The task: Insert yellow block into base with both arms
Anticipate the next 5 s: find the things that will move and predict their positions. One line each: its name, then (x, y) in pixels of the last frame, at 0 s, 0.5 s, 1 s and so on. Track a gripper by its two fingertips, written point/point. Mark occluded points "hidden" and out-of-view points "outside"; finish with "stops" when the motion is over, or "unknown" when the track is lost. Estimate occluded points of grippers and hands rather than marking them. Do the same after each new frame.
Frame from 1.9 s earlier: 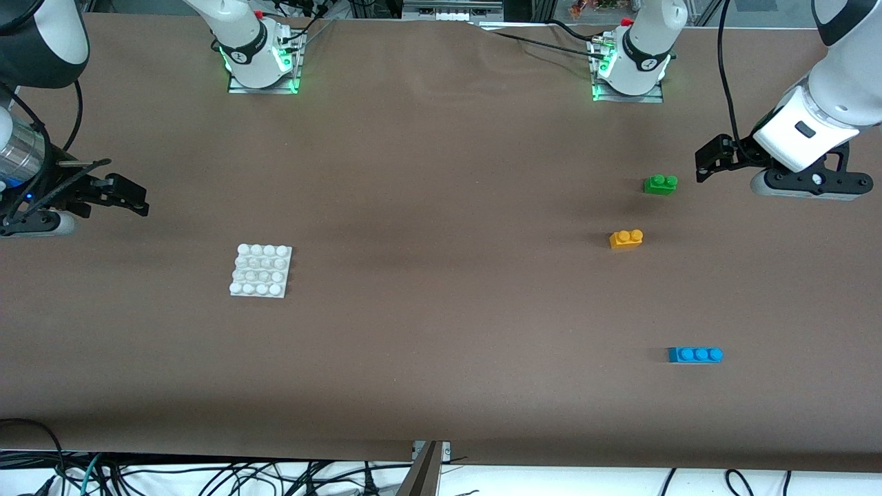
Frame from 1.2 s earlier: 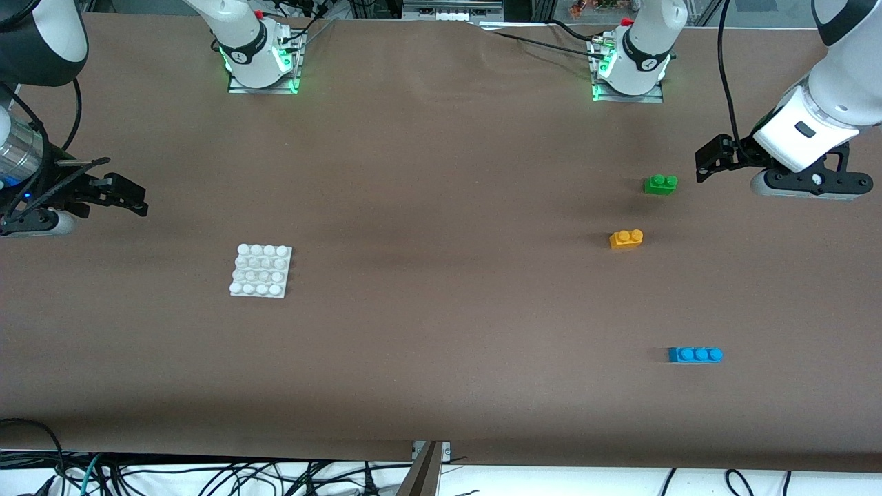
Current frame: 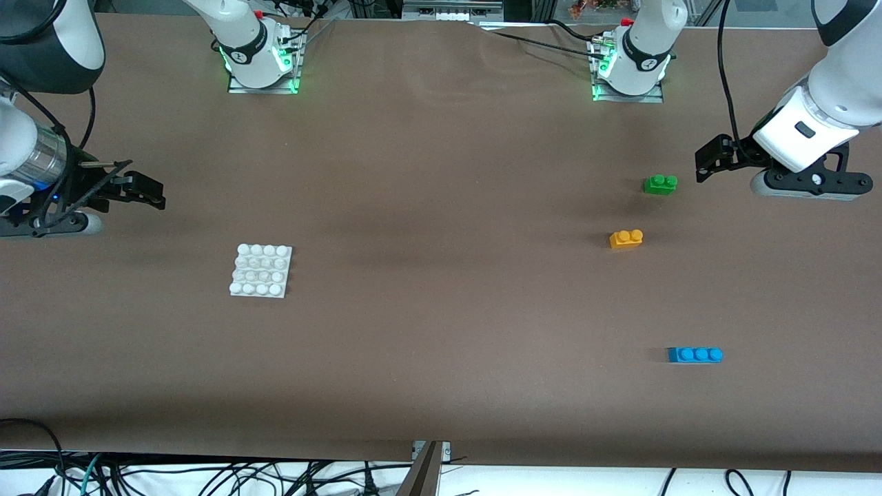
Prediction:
robot's right gripper: (109, 207)/(160, 204) (113, 207)/(164, 204) (119, 206)/(169, 203) (127, 207)/(176, 204) (164, 231)/(207, 229) (196, 260)/(234, 259) (211, 270)/(247, 271) (217, 271)/(251, 273) (223, 272)/(256, 273) (230, 274)/(257, 275) (244, 273)/(271, 275)

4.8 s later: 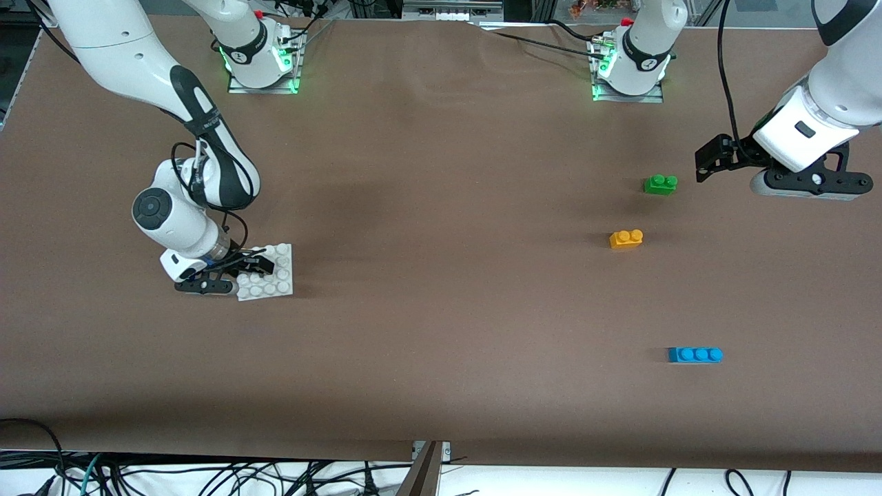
white studded base plate: (265, 273) (281, 273) (305, 274) (337, 277) (367, 278) (395, 277) (420, 270) (440, 261) (460, 254) (476, 251) (478, 251)
robot's right gripper: (237, 274)/(264, 275) (250, 273)/(276, 274) (270, 273)/(296, 276) (306, 275)/(332, 279) (339, 274)/(364, 279) (371, 271)/(396, 278) (397, 266)/(422, 273) (413, 258)/(439, 263) (438, 245)/(464, 249) (452, 244)/(478, 249) (446, 247)/(478, 255)

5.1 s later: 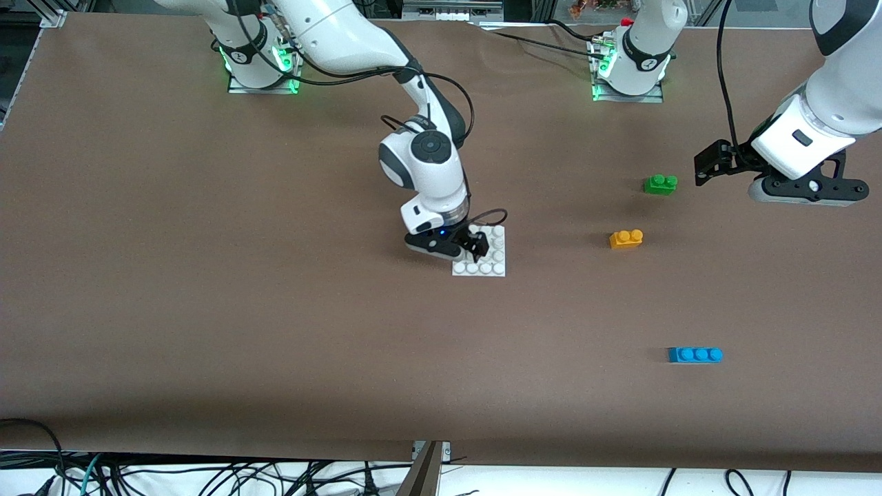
yellow block: (626, 240) (626, 240) (626, 240) (626, 240) (626, 240) (626, 240) (626, 239) (625, 235) (624, 232) (618, 227) (598, 220)
robot's left gripper: (699, 181)/(752, 184) (690, 187)/(742, 191) (672, 192)/(721, 196) (644, 220)/(688, 221) (621, 229)/(659, 229) (613, 239)/(649, 238) (612, 239)/(646, 238) (617, 240)/(641, 239) (617, 236)/(642, 236) (612, 225)/(639, 225) (589, 217)/(617, 218)
robot's right gripper: (442, 250)/(475, 260) (358, 270)/(397, 281) (240, 241)/(284, 247) (142, 188)/(190, 190) (107, 162)/(160, 162) (99, 165)/(152, 165) (76, 165)/(132, 166) (72, 167)/(128, 168) stops

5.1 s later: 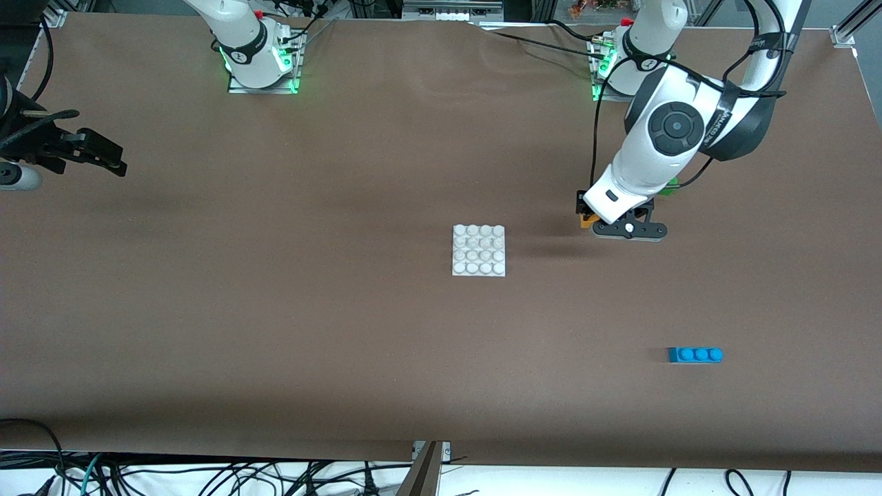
yellow block: (595, 219) (552, 217) (508, 216) (486, 215) (479, 221) (478, 228) (478, 232) (479, 237) stops
robot's left gripper: (586, 216)/(614, 218) (561, 212)/(589, 214) (501, 212)/(529, 214) (474, 211)/(500, 215) (466, 221)/(491, 223) (464, 228)/(489, 230) (465, 230)/(489, 232) (466, 239)/(491, 241) (466, 237)/(490, 240) (467, 238)/(491, 240) (465, 238)/(502, 241)

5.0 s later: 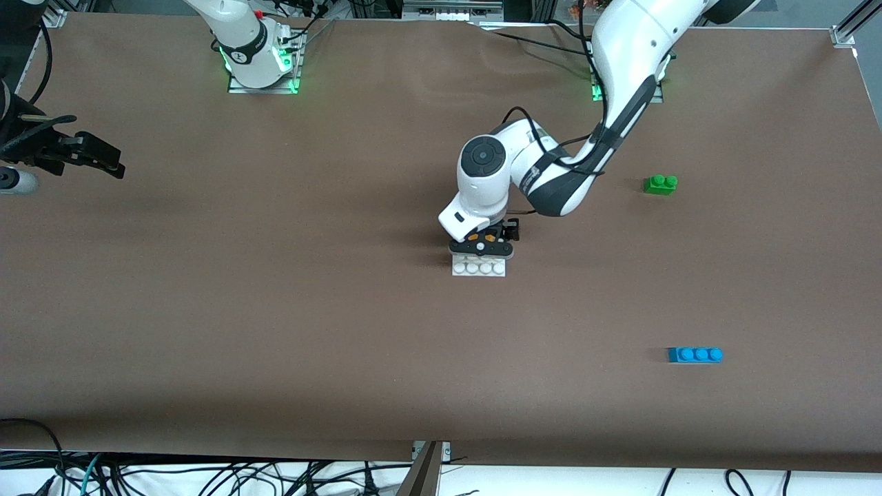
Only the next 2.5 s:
robot's left gripper: (464, 238)/(501, 241) (494, 223)/(538, 224) (573, 190)/(626, 193) (669, 177)/(724, 185) (695, 163)/(750, 167) (723, 168)/(776, 170)

